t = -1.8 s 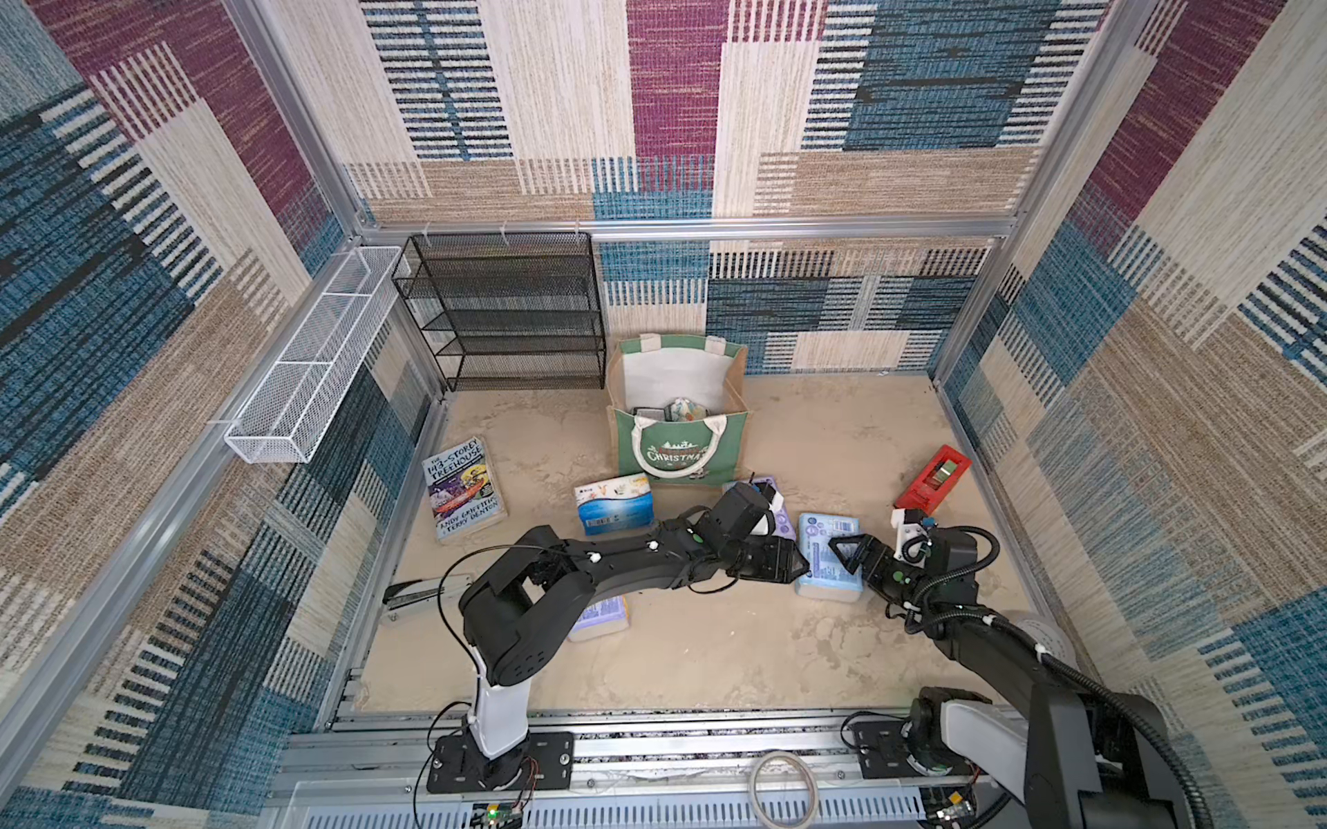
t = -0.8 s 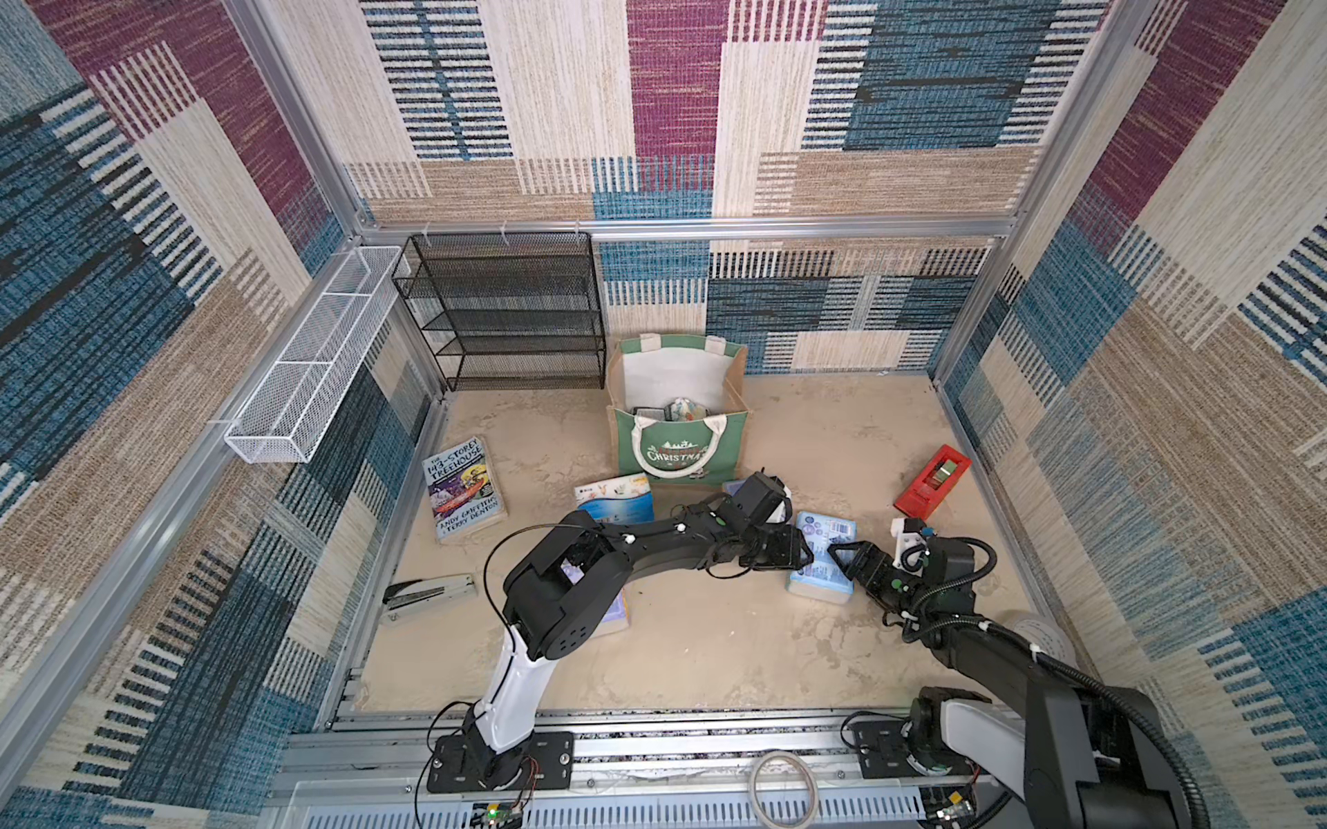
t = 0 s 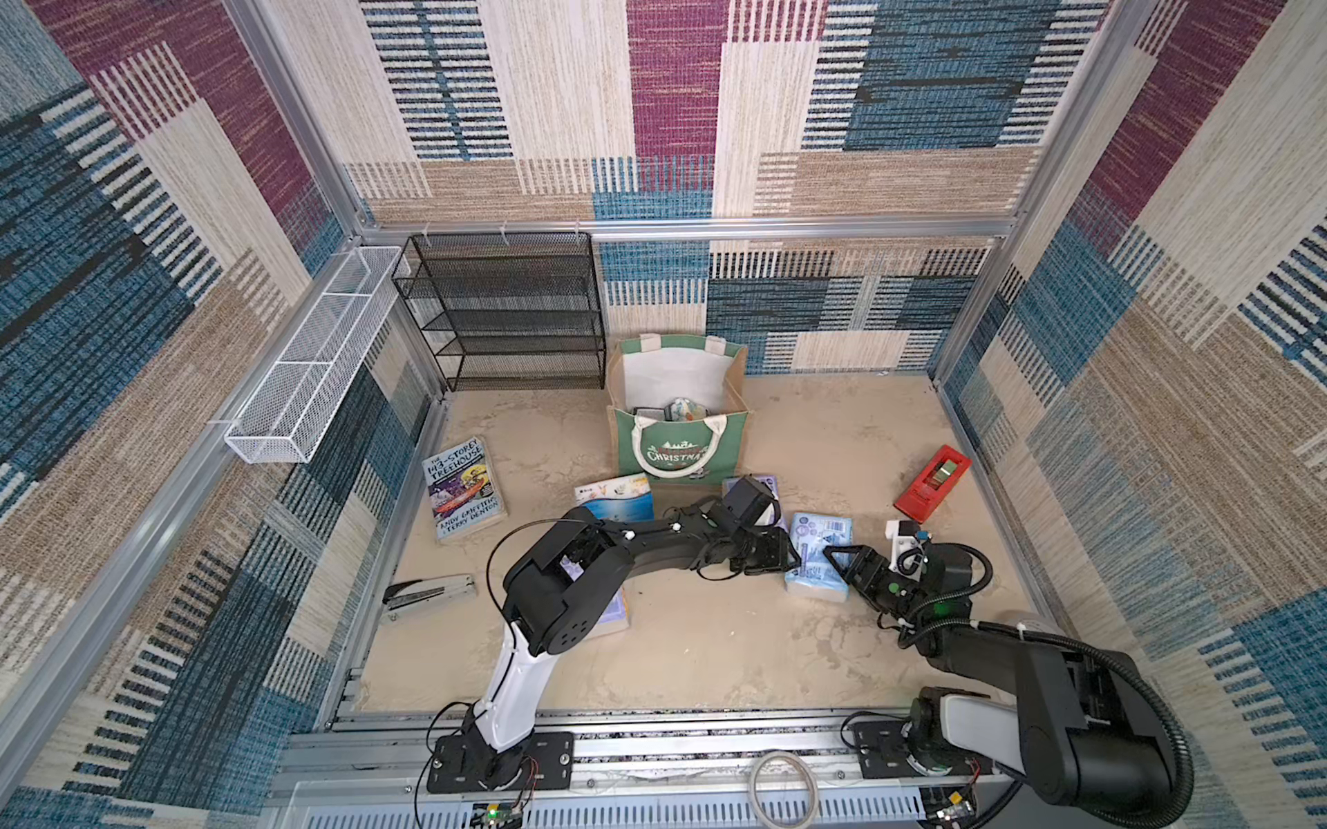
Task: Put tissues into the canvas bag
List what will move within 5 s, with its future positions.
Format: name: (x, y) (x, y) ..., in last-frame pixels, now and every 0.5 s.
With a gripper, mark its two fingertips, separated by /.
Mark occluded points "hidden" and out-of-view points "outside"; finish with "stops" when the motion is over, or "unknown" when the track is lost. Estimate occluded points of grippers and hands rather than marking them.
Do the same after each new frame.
light blue tissue pack: (817, 555) (817, 553) (815, 544) (821, 523) (827, 484) (830, 444) (783, 406) (722, 374) (674, 354) (657, 367) (645, 383)
robot's left gripper: (780, 564)/(799, 562) (782, 566)/(800, 563) (784, 560)/(805, 556) (773, 556)/(800, 554) (719, 561)/(758, 557) (684, 547)/(723, 541) (637, 541)/(681, 529) (598, 549)/(643, 533) (577, 558)/(622, 539) (569, 564)/(613, 543) (562, 566)/(607, 544)
robot's right gripper: (825, 551)/(843, 570) (825, 551)/(837, 563) (828, 543)/(836, 550) (835, 527)/(843, 533) (842, 487)/(849, 493) (845, 442)/(849, 448) (809, 392)/(813, 399) (736, 347)/(740, 354) (685, 344)/(691, 353) (666, 360)/(672, 369) (657, 375)/(665, 384)

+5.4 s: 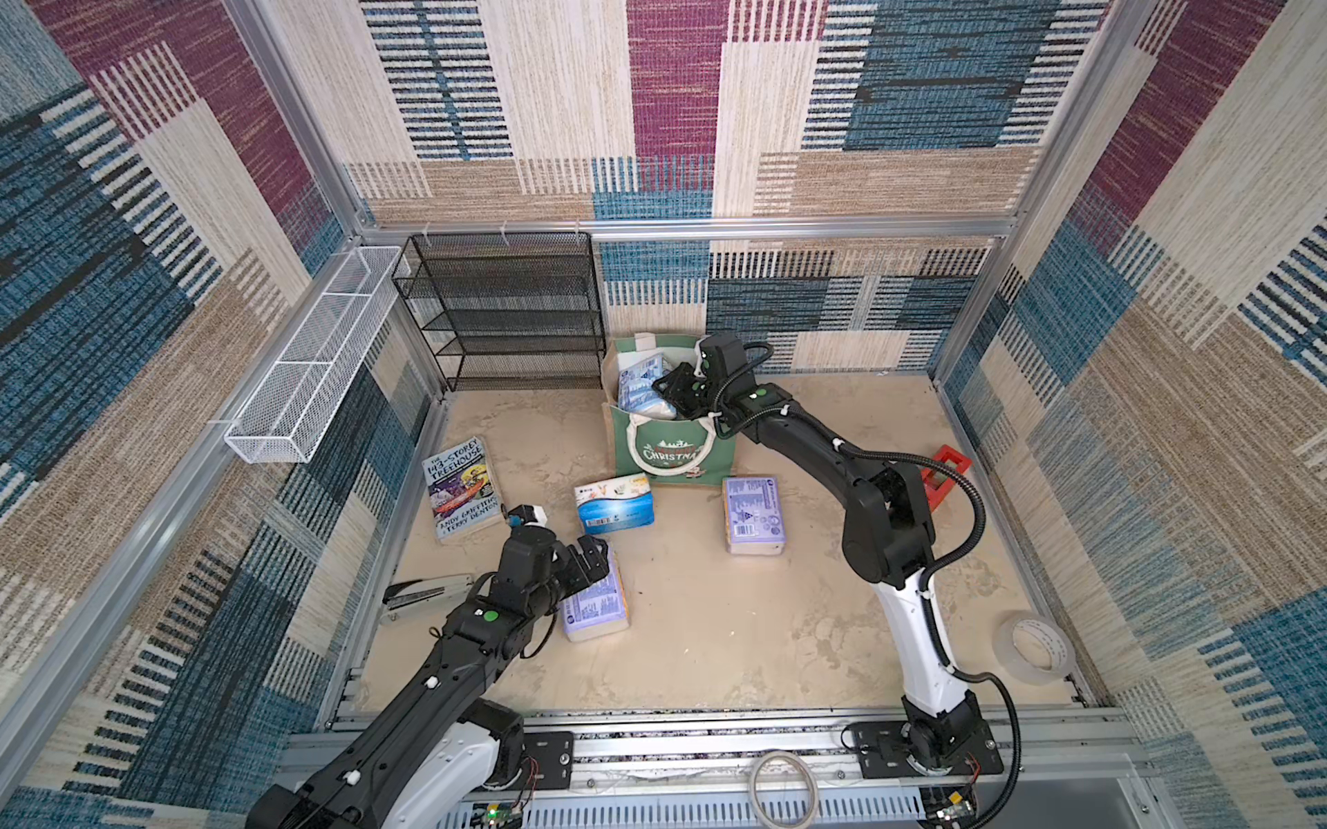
purple tissue pack: (595, 595) (595, 595) (595, 595) (595, 594) (604, 592) (620, 592) (636, 591) (661, 590) stops
robot's left gripper: (560, 567)/(604, 544) (554, 568)/(598, 543) (545, 582)/(589, 555) (548, 597)/(590, 568) (556, 597)/(599, 570) (576, 591)/(612, 569) (604, 589)/(638, 572) (633, 591)/(667, 574) (621, 585)/(658, 567) (601, 591)/(640, 572) (612, 601)/(647, 585)
robot's right gripper: (654, 384)/(662, 392) (653, 396)/(665, 405) (643, 379)/(674, 402) (643, 346)/(677, 368) (662, 362)/(699, 370) (701, 410)/(742, 406) (737, 466)/(767, 464) (755, 513)/(784, 516) (742, 547)/(768, 549) (708, 568)/(738, 567) (695, 571)/(726, 570)

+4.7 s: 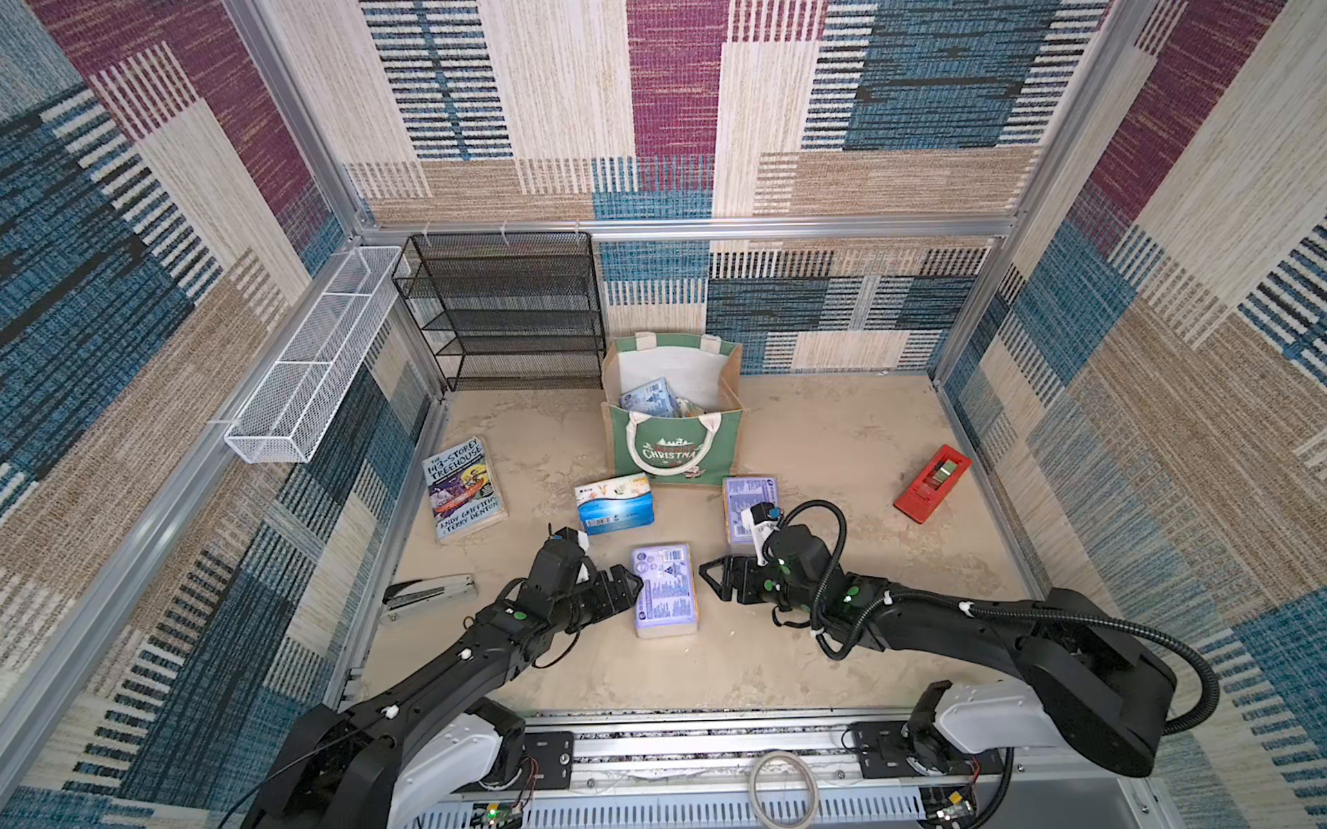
purple tissue pack: (663, 589) (663, 589) (668, 589) (682, 578) (682, 578) (682, 578) (684, 578) (684, 576) (688, 574) (688, 567) (688, 552)
robot's left gripper: (603, 600)/(641, 583) (619, 601)/(652, 586) (640, 604)/(667, 589) (652, 590)/(678, 573) (651, 593)/(677, 575) (642, 598)/(672, 581) (657, 595)/(683, 580) (667, 591)/(685, 577) (676, 585)/(684, 576) (677, 578)/(684, 571) (678, 564)/(684, 558)
robot's right gripper: (701, 571)/(733, 570) (691, 575)/(716, 574) (687, 583)/(704, 583) (696, 566)/(714, 567) (697, 573)/(719, 573) (696, 575)/(715, 575) (699, 578)/(718, 579) (699, 579)/(717, 580) (699, 577)/(719, 579) (699, 564)/(726, 565) (711, 529)/(744, 530)

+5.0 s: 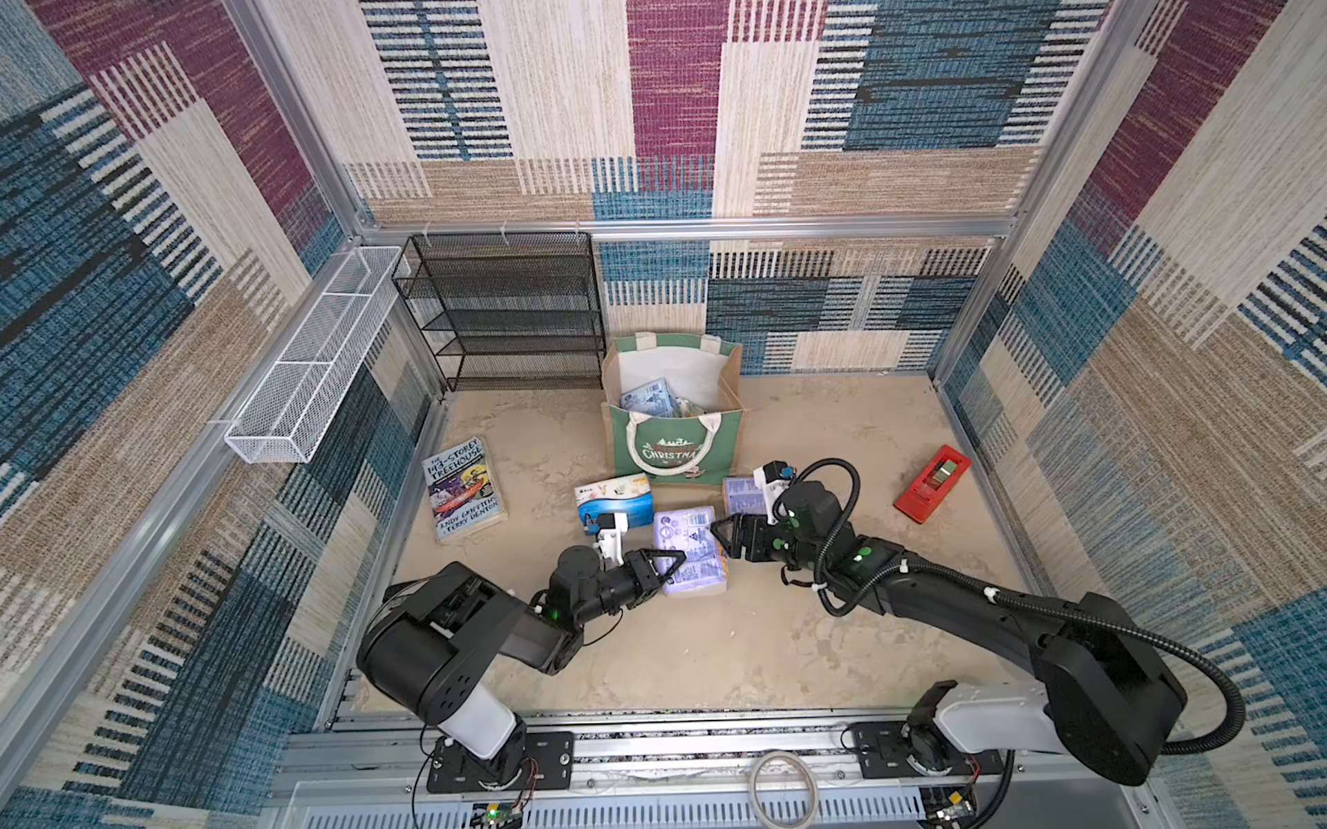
purple tissue pack: (688, 551) (680, 511) (664, 474) (652, 435) (659, 391) (667, 364) (669, 361) (675, 361) (694, 362) (702, 379) (706, 394)
robot's left gripper: (678, 563)/(684, 556) (668, 527)/(674, 521) (651, 486)/(658, 480) (637, 448)/(646, 441) (643, 402)/(652, 396) (650, 375)/(660, 369) (653, 369)/(663, 364) (657, 368)/(668, 363) (680, 369)/(691, 363) (690, 388)/(701, 383) (697, 410)/(708, 404)
robot's right gripper: (712, 527)/(745, 527) (732, 450)/(771, 448) (722, 380)/(758, 375) (708, 381)/(736, 376) (714, 383)/(732, 379) (715, 383)/(732, 380) (717, 375)/(740, 370) (729, 379)/(742, 377) stops

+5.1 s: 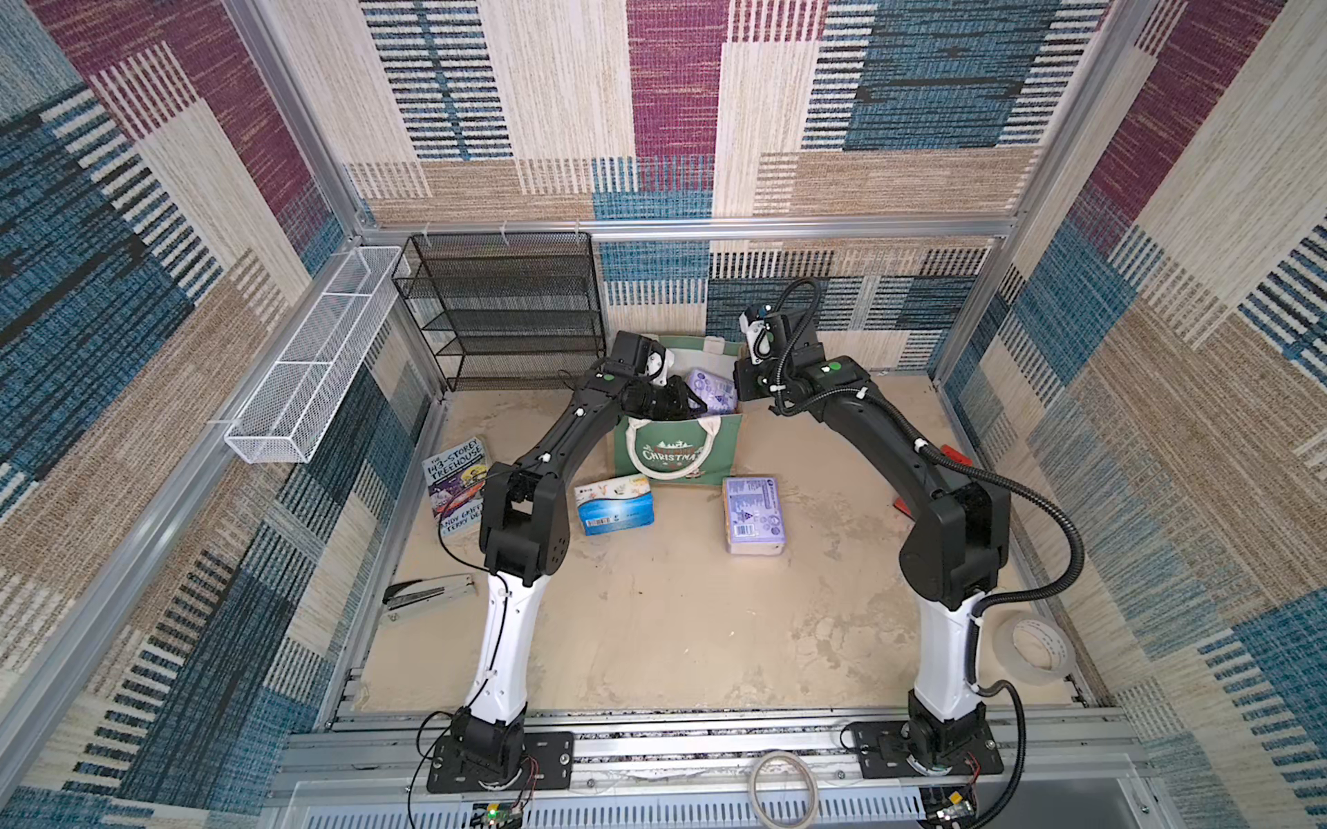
purple tissue pack: (753, 514) (753, 514) (753, 514) (753, 514) (753, 514) (753, 514) (753, 514) (753, 518) (755, 536) stops
robot's left gripper: (697, 414)/(707, 408) (681, 424)/(702, 415) (683, 404)/(715, 393) (672, 379)/(719, 373) (666, 427)/(719, 432) (688, 517)/(736, 523) (689, 548)/(731, 549) (685, 551)/(727, 551) (694, 553)/(731, 549) (718, 551)/(746, 547) (718, 551)/(741, 546)
robot's right gripper: (734, 374)/(743, 373) (737, 373)/(746, 372) (740, 375)/(755, 372) (740, 363)/(776, 358) (787, 422)/(835, 418) (791, 471)/(823, 478) (769, 467)/(797, 476) (755, 478)/(780, 484) (756, 502)/(777, 503) (770, 515)/(799, 519) (774, 527)/(802, 531)

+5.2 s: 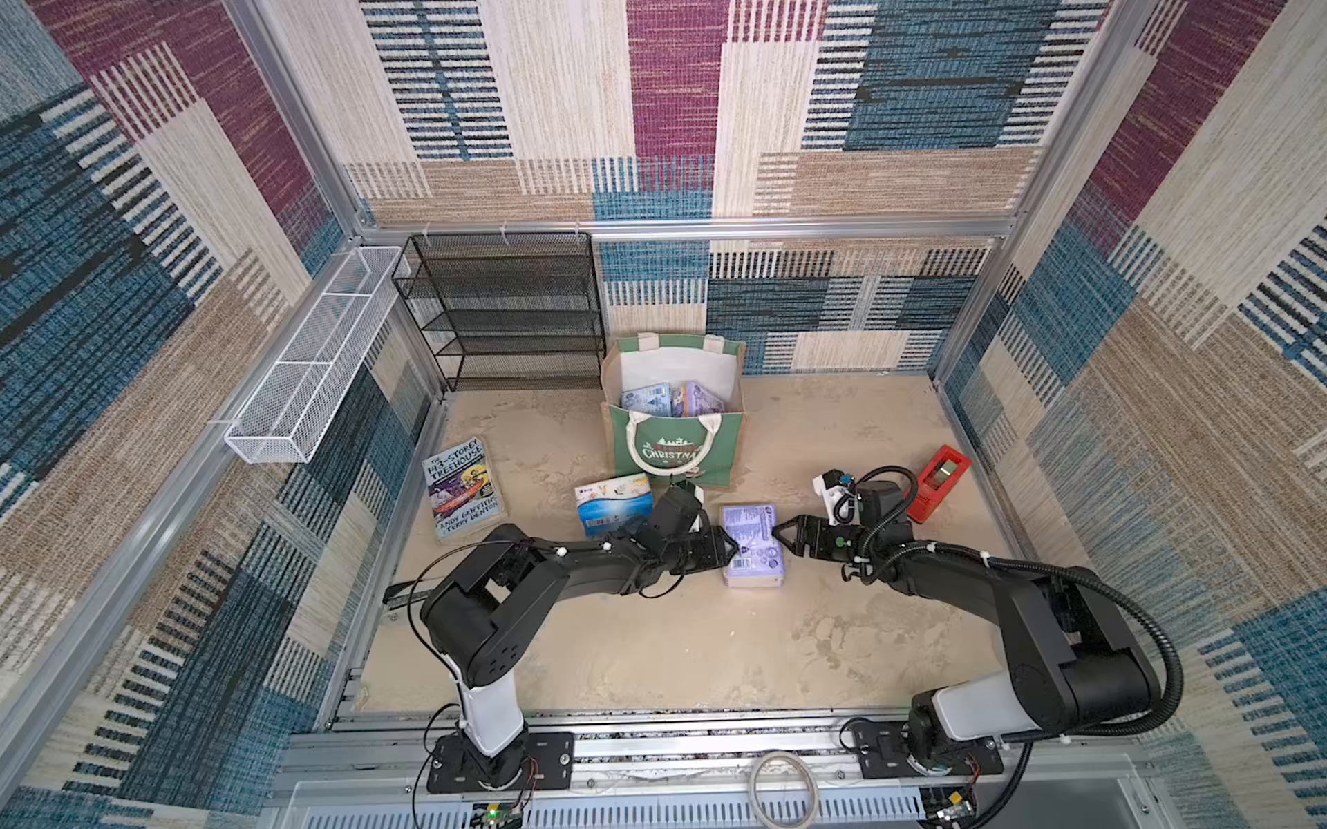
purple tissue pack: (753, 543) (751, 543) (749, 543) (748, 542) (745, 540) (746, 524) (749, 500) (749, 459) (732, 387) (691, 374) (657, 367)
robot's left gripper: (714, 552)/(736, 547) (710, 554)/(730, 549) (709, 554)/(730, 549) (710, 555)/(730, 549) (706, 558)/(728, 551) (683, 543)/(721, 533) (638, 537)/(682, 526) (592, 539)/(636, 521) (577, 550)/(621, 528) (569, 564)/(611, 540) (565, 567)/(605, 542)
robot's right gripper: (773, 532)/(800, 536) (767, 538)/(790, 542) (759, 547)/(776, 552) (752, 537)/(766, 543) (751, 534)/(761, 537) (753, 524)/(762, 526) (757, 497)/(766, 499) (764, 463)/(772, 467) (745, 382)/(752, 388) (692, 347)/(701, 357) (663, 359)/(674, 369)

